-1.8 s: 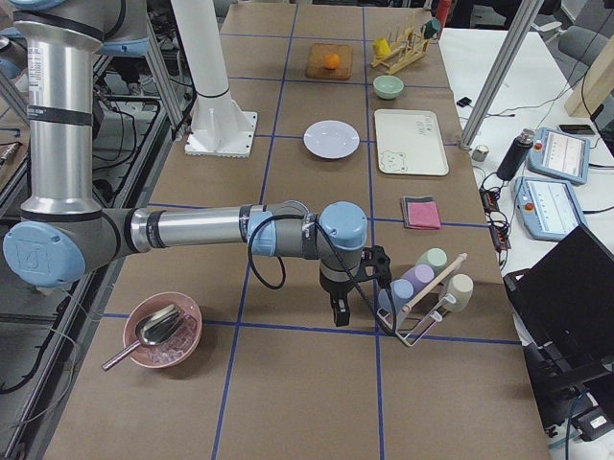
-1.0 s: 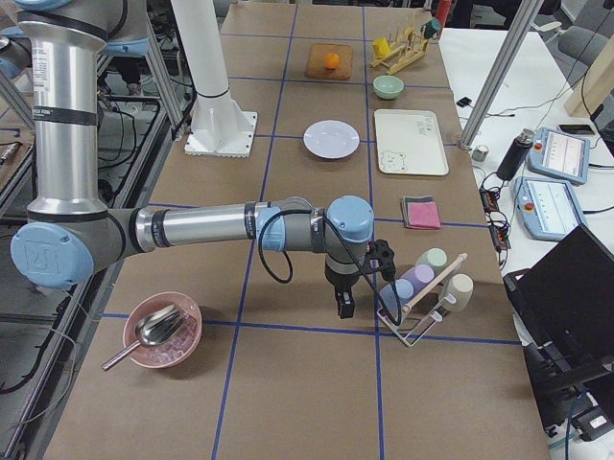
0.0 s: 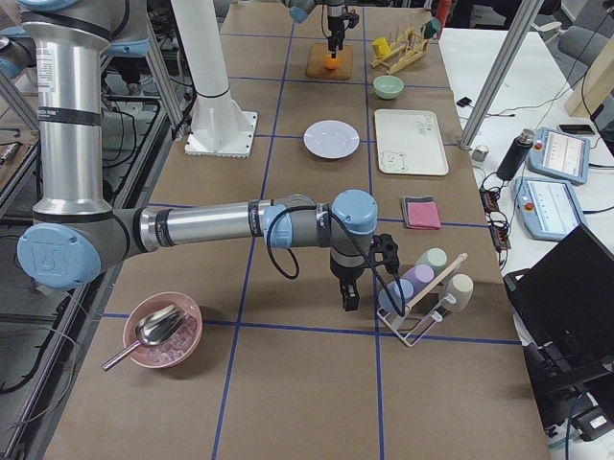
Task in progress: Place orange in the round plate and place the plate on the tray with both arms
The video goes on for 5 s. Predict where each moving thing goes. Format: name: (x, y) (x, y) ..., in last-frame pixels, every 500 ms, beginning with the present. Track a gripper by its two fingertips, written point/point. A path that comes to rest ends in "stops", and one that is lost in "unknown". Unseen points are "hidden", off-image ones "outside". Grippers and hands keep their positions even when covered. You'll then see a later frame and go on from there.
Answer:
orange: (331, 61) (331, 61) (331, 61) (331, 61) (335, 78) (338, 96) (336, 112) (333, 128) (331, 143) hidden (331, 143)
robot's left gripper: (341, 53)/(334, 60) (336, 56)/(329, 64) (334, 59)/(327, 67) (333, 61)/(328, 68) (341, 67)/(337, 74) (337, 100)/(335, 109) (331, 133)/(329, 142) (342, 118)/(341, 129) (368, 63)/(364, 74) (373, 21)/(366, 30) (359, 3)/(354, 10)
robot's right gripper: (341, 274)/(347, 306) (340, 274)/(347, 306) (340, 274)/(347, 306) (340, 274)/(347, 306) (342, 270)/(349, 302) (354, 255)/(359, 286) (362, 236)/(367, 265) (371, 205)/(372, 232) (365, 173)/(357, 198) (351, 147)/(339, 170) (322, 138)/(310, 158)

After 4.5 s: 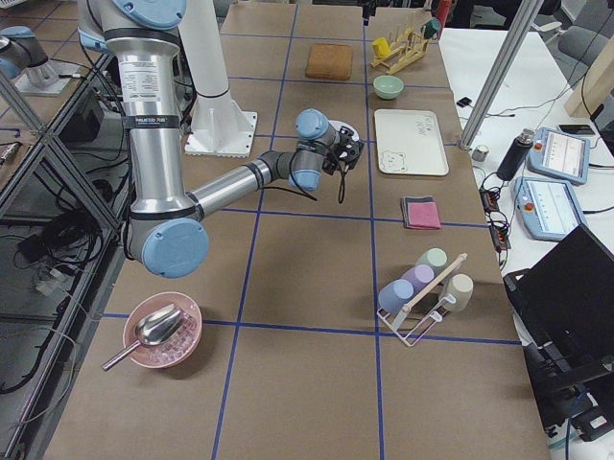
orange: hidden (331, 143) (331, 143) (331, 143) (330, 143) (331, 143) (332, 142) (333, 142) (335, 140) (346, 135) (366, 127)
white round plate: (331, 139) (331, 139) (331, 139) (331, 139) (331, 139) (331, 139) (332, 139) (333, 139) (335, 138) (345, 134) (362, 127)
robot's left gripper: (372, 19)/(365, 27) (358, 3)/(353, 10) stops
robot's right gripper: (349, 145)/(337, 169) (321, 138)/(309, 158) (315, 142)/(303, 161) (323, 144)/(311, 161) (326, 141)/(315, 158) (328, 141)/(320, 153) (324, 141)/(313, 161) (323, 144)/(312, 163) (324, 144)/(315, 157) (324, 144)/(322, 147) (332, 134)/(332, 135)

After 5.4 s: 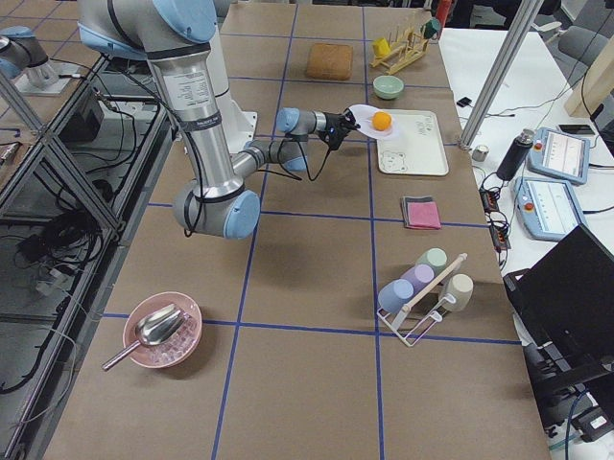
orange: (381, 121) (403, 128) (418, 132) (415, 133) stops
white round plate: (374, 122) (395, 128) (409, 133) stops
robot's left gripper: (354, 2)/(350, 8) (355, 1)/(350, 8) (355, 1)/(351, 7) outside/(350, 6) outside outside stops
robot's right gripper: (359, 128)/(358, 128) (393, 128)/(393, 129) (397, 127)/(391, 136) (388, 127)/(377, 146) (402, 145)/(395, 166) (411, 201)/(412, 226) (379, 270)/(384, 302) (346, 303)/(347, 337) stops

